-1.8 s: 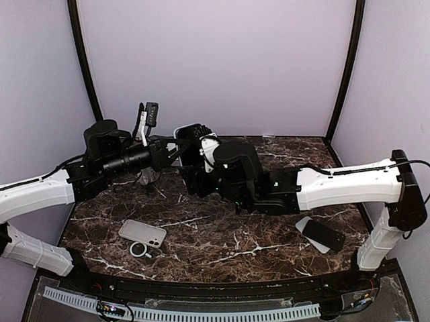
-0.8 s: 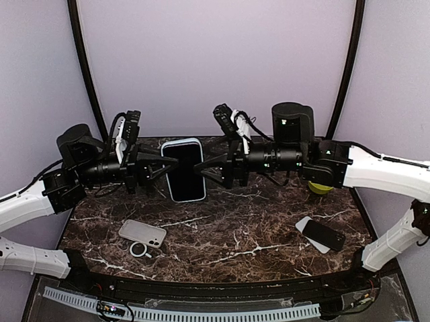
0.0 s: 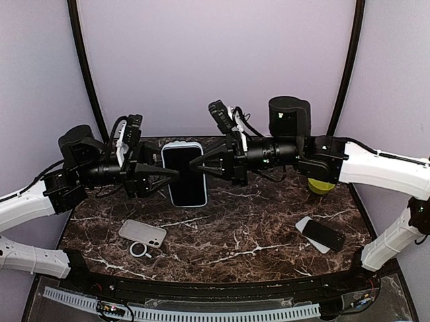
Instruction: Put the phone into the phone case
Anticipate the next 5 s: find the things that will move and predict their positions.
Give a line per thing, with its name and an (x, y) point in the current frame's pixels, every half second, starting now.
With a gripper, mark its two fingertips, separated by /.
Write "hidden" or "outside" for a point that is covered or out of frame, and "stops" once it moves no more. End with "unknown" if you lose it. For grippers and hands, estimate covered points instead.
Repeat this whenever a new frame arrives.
phone in light blue case: (185, 174) (187, 165) (186, 160) (193, 164) (209, 155) (225, 146) (251, 165) (256, 175) (234, 159) (207, 137) (191, 142)
robot's left gripper: (179, 157)/(178, 174) (180, 166)/(180, 168) (180, 164)/(180, 166) (184, 164)/(184, 172) (190, 181)/(190, 184) (184, 162)/(192, 182) (180, 164)/(199, 179) (176, 166)/(195, 181) (178, 163)/(193, 178) (180, 155)/(185, 172) (179, 161)/(176, 175)
robot's right gripper: (191, 165)/(191, 163) (193, 155)/(194, 148) (195, 174)/(196, 170) (201, 177)/(202, 176) (207, 170)/(208, 169) (229, 157)/(230, 157) (263, 184)/(265, 184) (261, 179)/(263, 180) (242, 170)/(243, 170) (213, 151)/(214, 150) (199, 157)/(199, 155)

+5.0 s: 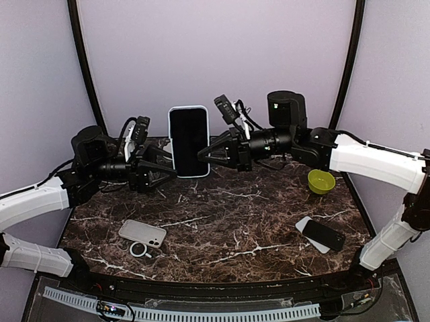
phone in light blue case: (189, 142) (180, 150) (185, 158) (185, 160) (185, 162) (183, 163) (215, 162) (247, 180) (254, 186) stops
robot's left gripper: (179, 161)/(176, 174) (178, 167)/(177, 169) (181, 174)/(181, 176) (182, 176)/(182, 178) (185, 178)/(185, 179) (182, 179)/(182, 181) (184, 162)/(188, 177) (179, 162)/(192, 174) stops
robot's right gripper: (198, 157)/(198, 155) (189, 165)/(189, 164) (185, 158)/(188, 145) (184, 137)/(184, 135) (184, 140)/(184, 139) (186, 166)/(187, 163) (203, 166)/(204, 165) (248, 184)/(250, 184) (256, 183)/(259, 184) (263, 185)/(272, 186) (261, 193)/(272, 190)

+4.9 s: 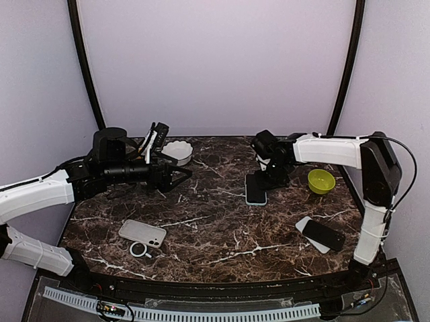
beige phone case: (142, 233) (142, 233) (142, 233) (142, 233) (142, 233) (142, 232) (145, 226) (146, 188) (159, 181) (199, 183) (221, 183)
robot's left gripper: (177, 162)/(191, 174) (177, 163)/(191, 175) (177, 163)/(191, 175) (161, 161)/(181, 168) (115, 221)/(135, 217) (117, 230)/(128, 227) (123, 222)/(124, 222) (128, 182)/(128, 182) (149, 174)/(149, 174) (188, 165)/(189, 165) (202, 165)/(202, 165)
robot's right gripper: (261, 190)/(272, 187) (259, 209)/(268, 207) (259, 209)/(271, 205) (235, 202)/(249, 197) (237, 213)/(249, 206) (239, 218)/(251, 210) (239, 215)/(251, 208) (188, 188)/(200, 185) (180, 188)/(194, 185) (227, 185)/(241, 182) (240, 184)/(245, 177)

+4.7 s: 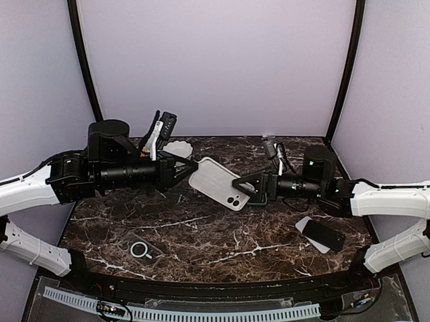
beige phone case: (219, 184) (222, 181) (225, 179) (223, 189) (217, 209) (203, 175) (207, 189) (218, 219) (225, 240) (228, 243) (228, 243)
robot's left gripper: (197, 166)/(197, 166) (204, 159)/(204, 159) (193, 160)/(196, 162) (187, 176)/(200, 201) (200, 209)/(201, 211) (184, 184)/(185, 185) (190, 175)/(192, 178) (137, 161)/(158, 163) (143, 177)/(167, 182) stops
robot's right gripper: (234, 183)/(243, 177) (244, 181)/(244, 173) (242, 180)/(242, 179) (233, 195)/(233, 193) (228, 205)/(227, 198) (217, 191)/(225, 170) (203, 171)/(203, 170) (220, 215)/(220, 214) (231, 244)/(231, 244) (234, 245)/(242, 245) (238, 237)/(247, 237)

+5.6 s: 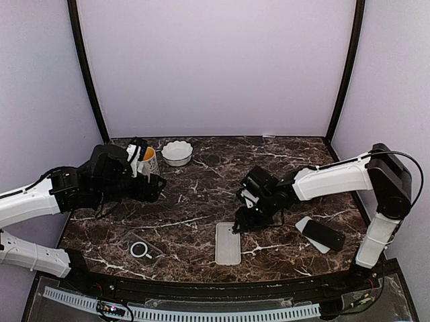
black phone: (324, 235) (324, 235) (324, 235) (324, 235) (322, 234) (317, 231) (307, 223) (284, 203) (241, 171) (196, 144) (184, 142)
robot's left gripper: (142, 176)/(165, 182) (150, 166)/(174, 173) (152, 170)/(174, 181) (154, 171)/(174, 182) (154, 171)/(174, 182) (154, 172)/(174, 183) (153, 172)/(174, 183) (150, 169)/(170, 181) (160, 160)/(176, 170) (183, 156)/(196, 165) (180, 155)/(181, 156)
robot's right gripper: (235, 229)/(247, 228) (257, 189)/(278, 174) (301, 229)/(315, 208) (314, 237)/(327, 217) (316, 242)/(326, 224) (311, 237)/(319, 224) (296, 225)/(305, 211) (278, 208)/(291, 197) (231, 164)/(249, 156) (180, 144)/(202, 138) (182, 140)/(209, 130)

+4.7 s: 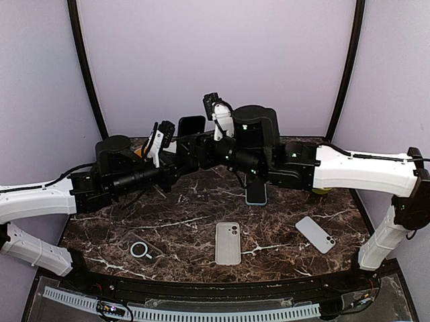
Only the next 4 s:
black phone: (190, 144) (179, 141) (169, 138) (169, 144) (172, 148) (185, 122) (196, 99) (193, 101) (188, 111)
robot's left gripper: (190, 158)/(191, 159) (170, 151)/(171, 153) (159, 139)/(160, 141) (161, 139)/(162, 140) (156, 133)/(165, 148) (153, 125)/(174, 155) (177, 115)/(183, 122) (169, 97)/(168, 99) (174, 100)/(173, 100)
robot's right gripper: (178, 142)/(200, 137) (209, 119)/(236, 110) (199, 117)/(222, 120) (178, 139)/(185, 142) (185, 146)/(186, 147) (203, 121)/(204, 122) (214, 105)/(214, 105) (213, 110)/(213, 109) (205, 117)/(205, 115)

